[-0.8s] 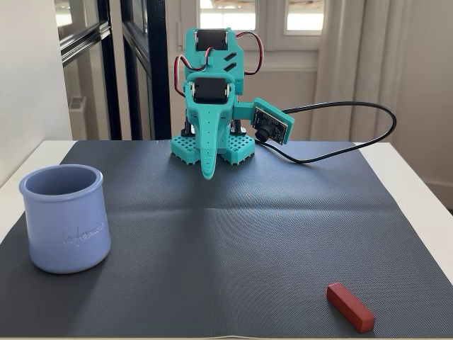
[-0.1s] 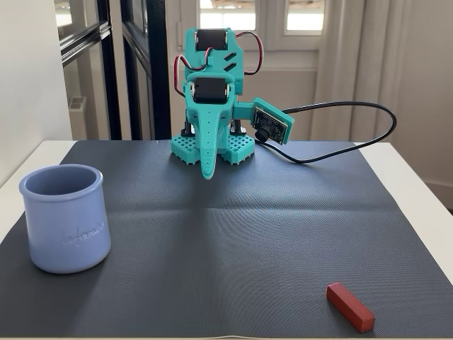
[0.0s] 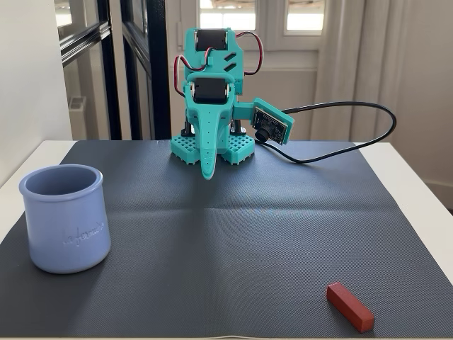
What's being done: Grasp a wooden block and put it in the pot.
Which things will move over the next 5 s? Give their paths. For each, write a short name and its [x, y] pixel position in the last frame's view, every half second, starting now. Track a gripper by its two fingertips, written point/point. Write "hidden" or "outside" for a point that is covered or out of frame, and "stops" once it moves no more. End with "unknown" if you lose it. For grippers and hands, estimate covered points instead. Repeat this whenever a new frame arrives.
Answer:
red wooden block: [350, 307] [350, 307] [350, 307] [350, 307] [350, 307] [350, 307] [350, 307] [341, 314] [336, 319] stops
gripper: [209, 174]/[209, 174] [219, 169]/[219, 169] [277, 153]/[276, 153] [304, 198]/[303, 198] [333, 253]/[333, 253] [342, 262]/[341, 262] [365, 280]/[364, 280] [369, 293]/[351, 297] [375, 282]/[345, 290] [384, 281]/[368, 286] [371, 302]/[357, 309]

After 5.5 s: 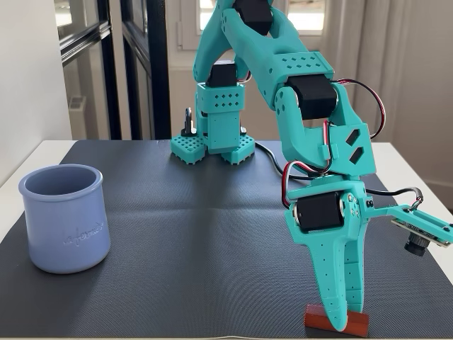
red wooden block: [336, 320] [329, 295] [270, 226] [184, 178] [102, 162] hidden hidden hidden hidden hidden hidden
gripper: [355, 317]/[341, 325] [349, 307]/[344, 310] [324, 221]/[319, 222] [138, 164]/[128, 161] [91, 165]/[81, 162] [74, 163]/[64, 161] [74, 164]/[64, 161] [157, 93]/[156, 92] [197, 114]/[197, 114] [199, 156]/[199, 155] [201, 174]/[201, 174]

